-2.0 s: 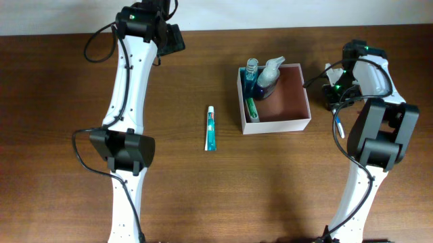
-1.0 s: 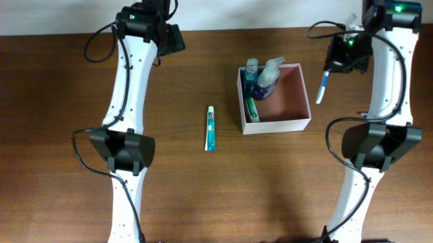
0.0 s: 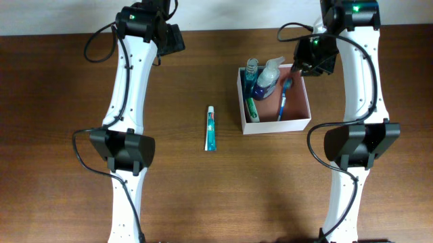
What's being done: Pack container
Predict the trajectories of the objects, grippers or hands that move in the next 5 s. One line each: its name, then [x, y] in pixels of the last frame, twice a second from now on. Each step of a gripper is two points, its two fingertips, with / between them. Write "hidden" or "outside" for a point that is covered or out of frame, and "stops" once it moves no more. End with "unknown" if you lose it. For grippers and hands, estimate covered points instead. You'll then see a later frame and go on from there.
blue disposable razor: hidden [369, 128] [369, 128] [369, 128] [369, 128] [371, 129] [368, 115] [344, 76] [306, 73] [292, 83] [278, 93]
robot's right gripper: [291, 70]/[299, 73] [331, 68]/[355, 78] [359, 110]/[388, 117] [358, 129]/[387, 135] [359, 131]/[384, 136] [366, 134]/[379, 136] [371, 135]/[371, 135] [339, 80]/[339, 80] [299, 72]/[300, 73] [294, 71]/[307, 76] [341, 70]/[367, 85]

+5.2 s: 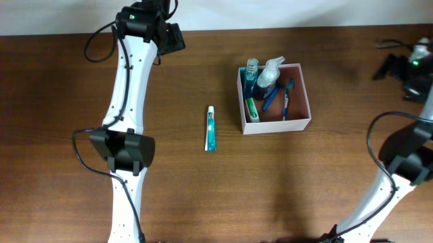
teal toothpaste tube: [210, 129] [210, 129] [210, 129] [210, 129] [210, 129] [210, 129] [207, 128] [206, 116] [217, 70] [252, 76] [257, 97]
robot's left gripper: [142, 53]/[174, 44] [148, 64]/[177, 56] [179, 83]/[208, 82] [189, 111]/[216, 111] [194, 125]/[220, 126] [198, 128]/[216, 128] [206, 127]/[209, 127] [205, 118]/[207, 119] [217, 51]/[222, 51] [262, 57]/[266, 58] [262, 63]/[281, 72]
robot's right gripper: [374, 80]/[402, 97] [389, 85]/[417, 103] stops

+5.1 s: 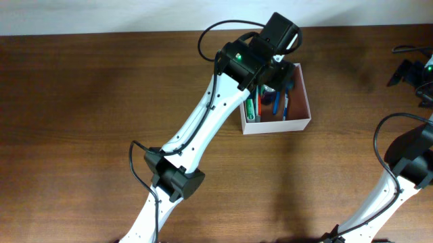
robot's left gripper: [258, 61]/[284, 74] [190, 30]/[230, 43] [141, 41]/[187, 45] [141, 42]/[188, 45] [149, 25]/[195, 32] [135, 68]/[174, 75] [105, 128]/[144, 128] [101, 147]/[139, 145] [111, 155]/[146, 152] stops

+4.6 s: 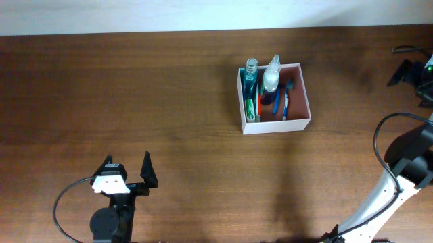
robot's right gripper: [389, 85]/[418, 103] [389, 85]/[418, 103] [389, 85]/[418, 103] [388, 56]/[424, 71] [378, 38]/[430, 44] [387, 56]/outside [355, 100]/[409, 97] [325, 138]/[369, 132] [315, 141]/[355, 135] [308, 146]/[344, 143] [304, 148]/[340, 146]

